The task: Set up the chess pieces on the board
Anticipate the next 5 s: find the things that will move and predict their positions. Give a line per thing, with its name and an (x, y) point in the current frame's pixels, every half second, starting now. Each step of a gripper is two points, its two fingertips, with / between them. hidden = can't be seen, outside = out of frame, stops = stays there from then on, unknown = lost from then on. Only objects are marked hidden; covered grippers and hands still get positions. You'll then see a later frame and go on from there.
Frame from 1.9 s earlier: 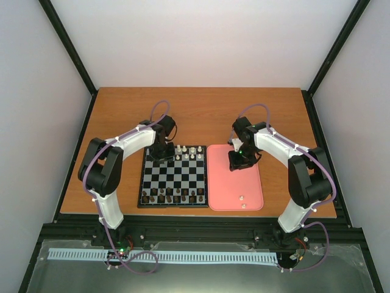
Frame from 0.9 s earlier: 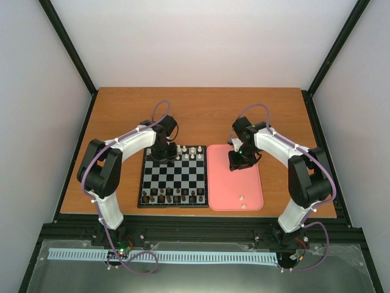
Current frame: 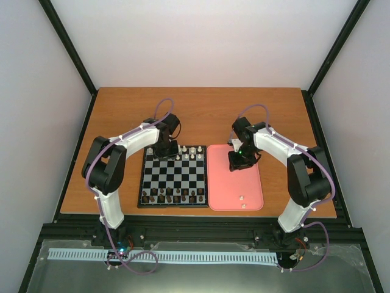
white pawn: (241, 198) (241, 198) (241, 198) (241, 198) (242, 198) (248, 202) (252, 205) (252, 205) (251, 204) hidden hidden
robot's left gripper: (168, 160)/(173, 159) (168, 160)/(173, 159) (166, 160)/(174, 159) (154, 162)/(172, 160) (147, 166)/(165, 163) (144, 167)/(163, 165) (144, 168)/(162, 166) (145, 168)/(163, 166) (146, 168)/(164, 166) (137, 165)/(155, 160) (117, 165)/(132, 155)
robot's right gripper: (231, 170)/(238, 169) (230, 170)/(238, 169) (228, 174)/(249, 173) (236, 193)/(246, 192) (240, 196)/(245, 195) (241, 195)/(245, 195) (243, 196)/(253, 196) (249, 204)/(257, 205) (251, 204)/(252, 205) (241, 182)/(242, 182) (184, 160)/(185, 160)

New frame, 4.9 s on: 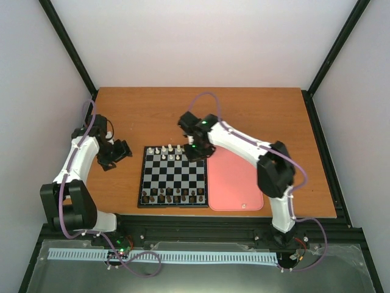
robot's left gripper: (117, 166)/(132, 155) (118, 164)/(133, 154) (119, 163)/(133, 153) (120, 163)/(134, 153) (146, 168)/(160, 165) (156, 176)/(168, 176) (163, 172)/(173, 172) (166, 173)/(171, 173) (167, 173)/(168, 173) (155, 165)/(157, 165) (153, 159)/(154, 158)
robot's right gripper: (193, 161)/(194, 161) (164, 168)/(165, 167) (166, 174)/(169, 172) (166, 174)/(174, 170) (207, 175)/(218, 171) (232, 189)/(244, 187) stops

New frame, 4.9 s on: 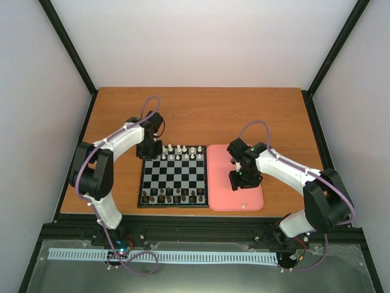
robot's left gripper: (152, 158)/(154, 158) (155, 157)/(157, 156) (155, 157)/(158, 157) (156, 157)/(158, 157) (153, 156)/(159, 155) (148, 151)/(157, 150) (147, 154)/(157, 153) (146, 155)/(156, 154) (145, 156)/(155, 155) (133, 160)/(143, 157) (121, 164)/(130, 158)
robot's right gripper: (233, 189)/(245, 187) (233, 189)/(245, 187) (233, 190)/(246, 188) (234, 190)/(246, 188) (233, 190)/(246, 189) (239, 201)/(252, 200) (238, 208)/(250, 208) (241, 206)/(247, 206) (243, 205)/(244, 205) (224, 176)/(225, 176) (171, 169)/(172, 169)

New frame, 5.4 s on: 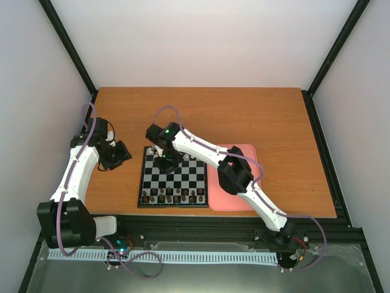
robot's left gripper: (122, 163)/(131, 157) (123, 162)/(131, 157) (132, 163)/(146, 158) (157, 173)/(168, 173) (163, 173)/(171, 173) (167, 173)/(172, 173) stops
robot's right gripper: (166, 174)/(167, 174) (166, 177)/(170, 174) (181, 162)/(189, 159) (221, 158)/(229, 156) (228, 156)/(236, 155) (229, 157)/(237, 156) (229, 158)/(237, 156) stops

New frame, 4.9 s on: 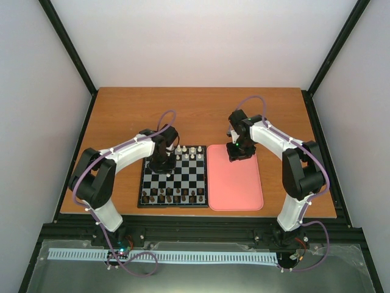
white pawn: (168, 175) (168, 175) (167, 173) hidden (148, 157) stops
robot's left gripper: (167, 173)/(171, 173) (168, 175)/(170, 175) (167, 173)/(168, 174) (148, 162)/(149, 162) (147, 157)/(149, 157) (148, 158)/(150, 157) (148, 157)/(150, 157) (148, 156)/(150, 156) (147, 157)/(151, 157) (138, 152)/(153, 151) (132, 148)/(154, 146)
robot's right gripper: (230, 160)/(238, 159) (230, 160)/(238, 159) (230, 161)/(238, 159) (230, 161)/(238, 160) (230, 161)/(238, 160) (230, 162)/(238, 161) (230, 163)/(237, 162) (229, 163)/(237, 162) (229, 163)/(237, 162) (228, 162)/(238, 160) (223, 156)/(244, 154)

